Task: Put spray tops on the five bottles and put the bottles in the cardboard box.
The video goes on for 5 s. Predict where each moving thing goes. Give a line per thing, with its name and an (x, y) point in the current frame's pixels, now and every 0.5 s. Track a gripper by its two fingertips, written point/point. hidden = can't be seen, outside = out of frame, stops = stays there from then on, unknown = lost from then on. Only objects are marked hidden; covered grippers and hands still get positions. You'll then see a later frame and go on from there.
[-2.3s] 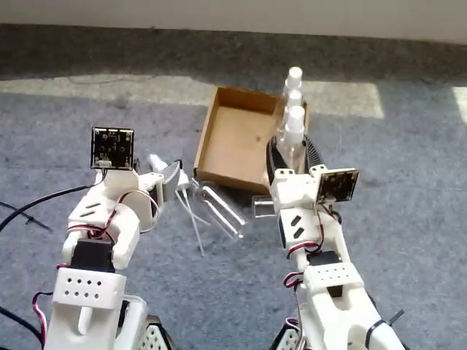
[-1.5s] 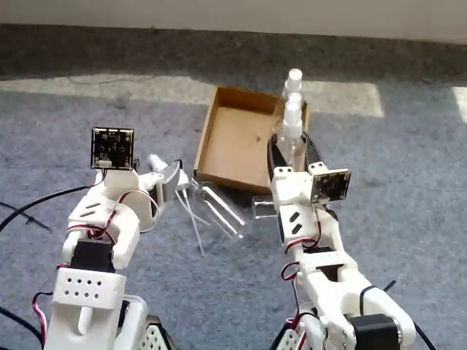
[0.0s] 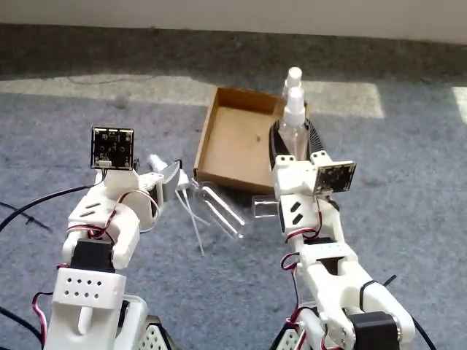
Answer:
clear bottle with white spray top: (293, 131) (292, 134) (290, 140) (289, 141) (289, 141) (288, 144) (292, 149) (293, 154) stops
right gripper: (277, 121)/(307, 119) (276, 125)/(306, 122) (275, 130)/(303, 128) (274, 131)/(303, 129) (274, 131)/(303, 129) (273, 133)/(301, 131) (276, 136)/(306, 132) (278, 140)/(309, 136) (280, 139)/(322, 133) stops

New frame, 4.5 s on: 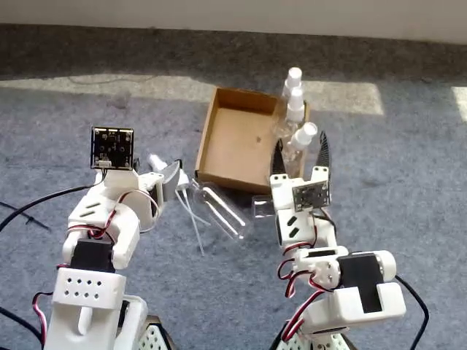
left gripper: (136, 160)/(180, 161) (136, 160)/(180, 161) (136, 160)/(180, 161) (136, 160)/(180, 161) (136, 160)/(180, 161) (136, 160)/(180, 161) (121, 160)/(165, 157) (60, 187)/(86, 181) (46, 219)/(59, 213) (55, 230)/(66, 226) (55, 230)/(66, 226)
right gripper: (280, 139)/(323, 131) (280, 139)/(323, 131) (280, 140)/(323, 133) (281, 132)/(344, 129) (282, 111)/(352, 108) (298, 93)/(385, 91) (275, 174)/(344, 163) (235, 198)/(282, 177) (213, 207)/(245, 182) (209, 216)/(238, 193) (217, 218)/(248, 191)

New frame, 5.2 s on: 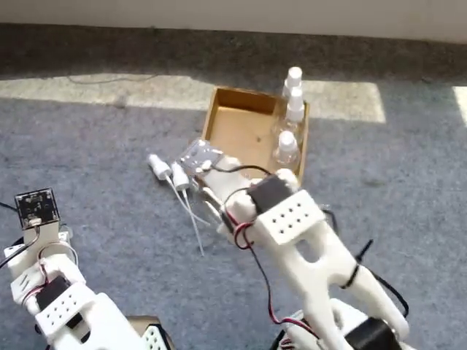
left gripper: (55, 230)/(66, 226) (56, 231)/(67, 226) (57, 231)/(68, 227) (58, 232)/(69, 227) (62, 234)/(73, 230) (67, 236)/(78, 232) (75, 238)/(86, 235) stops
right gripper: (223, 217)/(254, 187) (305, 223)/(341, 188) (309, 225)/(348, 185) (308, 234)/(344, 197) (321, 228)/(362, 210) (334, 222)/(379, 222) (326, 206)/(368, 220) (325, 206)/(365, 216) (288, 208)/(332, 210) (251, 211)/(300, 204) (222, 210)/(273, 199)

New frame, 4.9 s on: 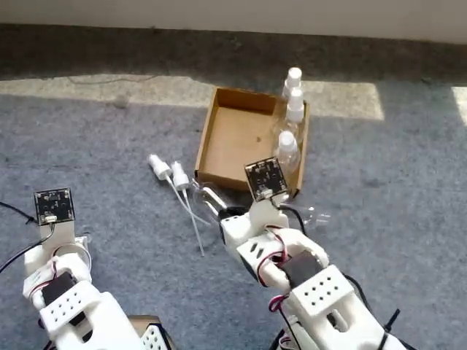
clear plastic bottle: (292, 213) (292, 213) (299, 214) hidden hidden (344, 227) (344, 227) (344, 227) (341, 227) (337, 229) (336, 229)
right gripper: (222, 212)/(274, 200) (223, 202)/(271, 198) (250, 206)/(292, 205) (275, 213)/(316, 216) (303, 220)/(343, 226) (329, 229)/(370, 232) (340, 224)/(372, 240) (347, 212)/(366, 245) (341, 210)/(358, 242) (341, 213)/(356, 245) (345, 216)/(360, 246)

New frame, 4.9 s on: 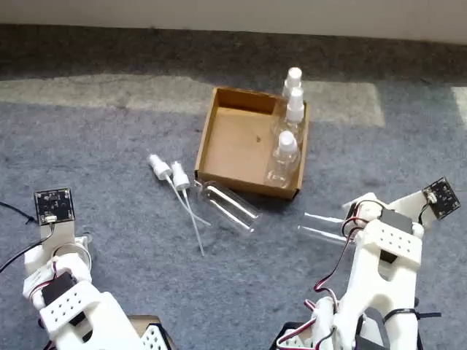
clear plastic bottle: (336, 230) (336, 223) (335, 219) (348, 229) (362, 240) hidden hidden hidden hidden hidden hidden
right gripper: (347, 217)/(363, 248) (336, 209)/(351, 241) (337, 209)/(350, 238) (343, 221)/(365, 240) (350, 232)/(379, 241) (354, 236)/(384, 232) (355, 244)/(385, 246) (365, 245)/(393, 249) (367, 252)/(395, 254) (369, 259)/(396, 259) (370, 238)/(398, 238)

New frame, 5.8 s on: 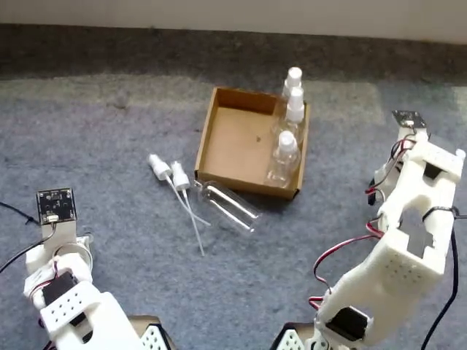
clear plastic bottle: hidden hidden hidden hidden hidden hidden hidden hidden hidden (277, 221) (233, 209)
white spray top with tube: (172, 184) (172, 184) (172, 184) (172, 184) (172, 184) (172, 184) (172, 184) (168, 187) (154, 182) (122, 161) (88, 133)
white spray top with tube: (187, 198) (187, 198) (187, 198) (187, 198) (187, 198) (187, 198) (187, 198) (181, 200) stops
left gripper: (77, 238)/(88, 235) (77, 238)/(88, 235) (77, 238)/(88, 235) (77, 238)/(88, 235) (83, 214)/(114, 212) (108, 177)/(150, 175) (136, 171)/(171, 159) (141, 172)/(164, 163) (135, 162)/(150, 156) (104, 132)/(123, 126) (63, 90)/(96, 84)
right gripper: (373, 203)/(400, 205) (374, 213)/(401, 211) (375, 222)/(402, 217) (375, 224)/(402, 222) (341, 227)/(371, 221) (308, 230)/(339, 222) (298, 229)/(330, 219) (298, 229)/(330, 219) (288, 226)/(319, 214) (257, 217)/(285, 200) (207, 208)/(234, 184)

